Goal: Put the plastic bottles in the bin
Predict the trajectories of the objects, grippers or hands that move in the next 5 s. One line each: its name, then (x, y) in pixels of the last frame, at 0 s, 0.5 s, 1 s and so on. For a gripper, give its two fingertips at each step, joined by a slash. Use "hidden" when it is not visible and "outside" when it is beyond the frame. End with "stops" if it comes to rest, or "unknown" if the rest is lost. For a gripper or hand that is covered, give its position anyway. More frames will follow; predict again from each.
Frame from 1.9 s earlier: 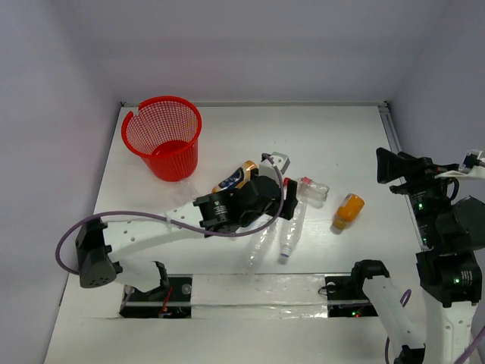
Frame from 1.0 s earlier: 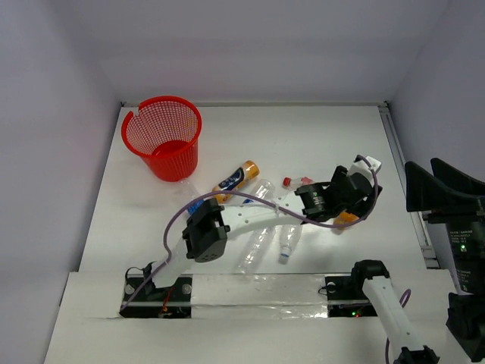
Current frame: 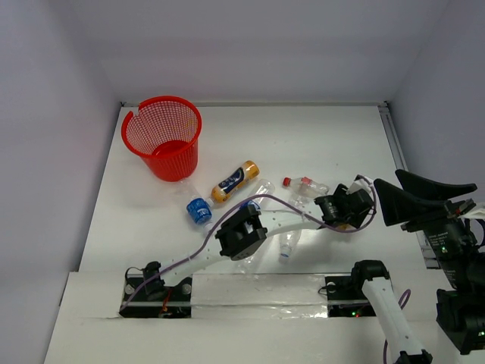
short orange bottle: (349, 212) (354, 186) (272, 133) (182, 101) (161, 107) hidden hidden hidden (169, 159) stops
clear bottle with white cap: (293, 226) (293, 226) (293, 226) (293, 226) (293, 226) (292, 226) (291, 226) (295, 220) (303, 193) (302, 134) (241, 100)
left gripper: (339, 187)/(367, 210) (343, 169)/(369, 181) (261, 120)/(286, 127) (168, 90)/(191, 91) (147, 97)/(169, 95) (172, 112)/(195, 116) (210, 127)/(236, 141) (225, 180)/(252, 188) (237, 211)/(265, 215) (241, 211)/(274, 216) (243, 215)/(277, 222)
right gripper: (375, 180)/(397, 170) (384, 178)/(399, 169) (361, 173)/(369, 168) (316, 188)/(329, 192) (292, 203)/(313, 212) (287, 206)/(309, 214) (285, 208)/(305, 214) (289, 203)/(308, 209) (298, 176)/(317, 186) (300, 115)/(318, 133) (238, 79)/(256, 97)

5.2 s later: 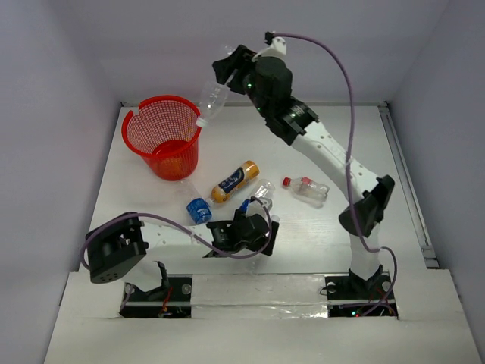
clear bottle with white cap: (217, 86) (191, 102) (182, 116) (164, 133) stops
clear bottle with white cap: (258, 245) (258, 245) (258, 245) (256, 245) (256, 245) (250, 241) (253, 237) (256, 230) (231, 173) (156, 105) (157, 116)
left gripper: (244, 217)/(278, 224) (246, 220)/(281, 226) (246, 220)/(279, 225) (239, 218)/(271, 224) (233, 209)/(268, 215) (243, 215)/(278, 223) (249, 218)/(277, 228) (251, 212)/(277, 221) (218, 144)/(244, 145) (138, 78)/(162, 78) (136, 90)/(161, 86)
right gripper: (213, 65)/(231, 82) (187, 81)/(202, 95) (180, 92)/(195, 105) (196, 94)/(212, 104) (283, 95)/(293, 98) (293, 139)/(307, 143) (296, 143)/(310, 146) (312, 155)/(327, 157) (298, 163)/(306, 165) (221, 186)/(230, 197) (187, 184)/(205, 197)

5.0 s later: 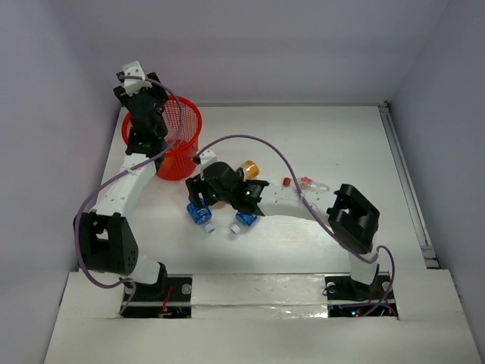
clear bottle with white cap: (157, 116) hidden (166, 141) (162, 143) stops
blue-label water bottle: (196, 205) (196, 205) (196, 206) (191, 188) (182, 143) (177, 105) (179, 108) (186, 131) stops
left gripper: (136, 90)/(161, 86) (130, 101)/(161, 90) (114, 105)/(153, 86) (125, 124)/(153, 118) (132, 155)/(154, 155) (150, 167)/(171, 168) (159, 167)/(176, 169) (175, 165)/(183, 166) (235, 175)/(245, 179) (251, 168)/(274, 175) (257, 174)/(282, 182)
right gripper: (186, 184)/(205, 197) (172, 190)/(199, 193) (171, 192)/(197, 192) (169, 179)/(194, 175) (166, 139)/(188, 134) (164, 97)/(184, 100) (167, 95)/(188, 100) (191, 100)/(201, 111) (280, 132)/(286, 132) (302, 175)/(310, 179) (304, 186)/(319, 194)

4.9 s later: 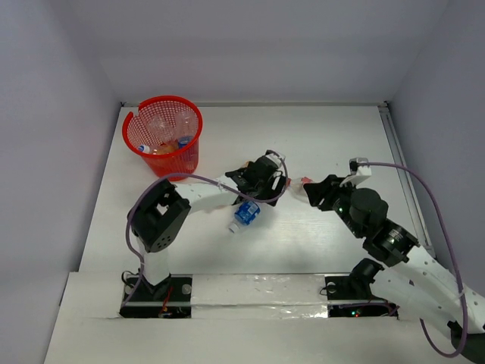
blue-label water bottle: (253, 206) (254, 195) (184, 131) (143, 108) (142, 109) (147, 118) (149, 128) stops
tall orange bottle with dark label: (234, 183) (234, 183) (234, 183) (234, 183) (234, 182) (233, 181) (236, 181) (244, 181) (224, 131) (190, 87) (185, 89)
left gripper: (258, 174)/(283, 183) (255, 169)/(276, 177) (171, 99)/(194, 106) (122, 79)/(143, 81) (121, 87)/(140, 86) (115, 103)/(145, 90) (105, 117)/(147, 90) (115, 107)/(143, 93) (147, 121)/(157, 117) (149, 129)/(154, 130) (158, 133)/(164, 135)
right gripper: (305, 186)/(319, 193) (297, 185)/(318, 201) (267, 178)/(287, 189) (247, 164)/(262, 180) (241, 162)/(256, 177) (238, 162)/(253, 174) (238, 163)/(253, 172) (245, 164)/(258, 171) (222, 115)/(239, 124) (188, 74)/(204, 85) (177, 81)/(195, 90)

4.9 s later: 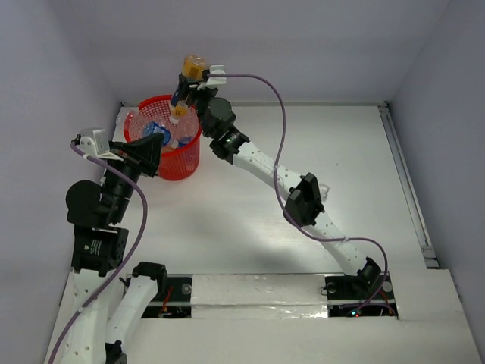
tall orange bottle with dark label: (186, 88) (181, 93) (174, 107) (175, 111) stops
small clear bottle with red cap: (307, 188) (307, 188) (307, 188) (307, 188) (307, 188) (307, 188) (307, 188) (309, 184) (301, 184) (260, 162) (165, 134)
left gripper: (158, 133)/(164, 134) (161, 134)/(166, 135) (163, 135)/(168, 136) (177, 136)/(183, 138) (251, 161)/(256, 165) (283, 159)/(303, 160) (286, 165)/(308, 164) (291, 170)/(309, 167) (288, 171)/(305, 169) (246, 145)/(265, 141) (144, 117)/(170, 110)
right gripper: (180, 79)/(197, 88) (168, 88)/(190, 96) (160, 105)/(182, 111) (178, 77)/(206, 69) (293, 96)/(302, 93) (345, 130)/(350, 128) (354, 148)/(359, 145) (352, 154)/(357, 152) (346, 157)/(351, 154) (337, 161)/(342, 158) (328, 163)/(332, 161)

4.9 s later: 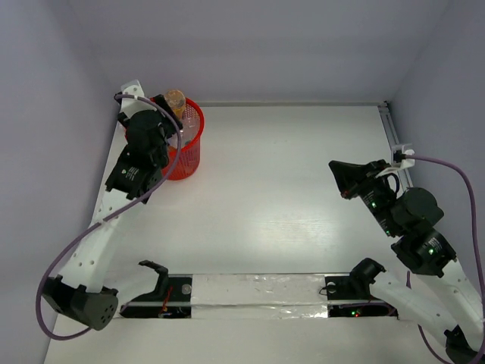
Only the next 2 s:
small clear bottle with red cap: (165, 133) (165, 138) (172, 141) stops
left gripper: (144, 115)/(171, 108) (144, 124)/(170, 118) (119, 119)/(166, 98) (127, 133)/(162, 126) (127, 163)/(160, 163)
right gripper: (329, 163)/(333, 161) (324, 165)/(328, 162) (317, 163)/(321, 161) (348, 165)/(355, 162) (377, 170)/(396, 170)

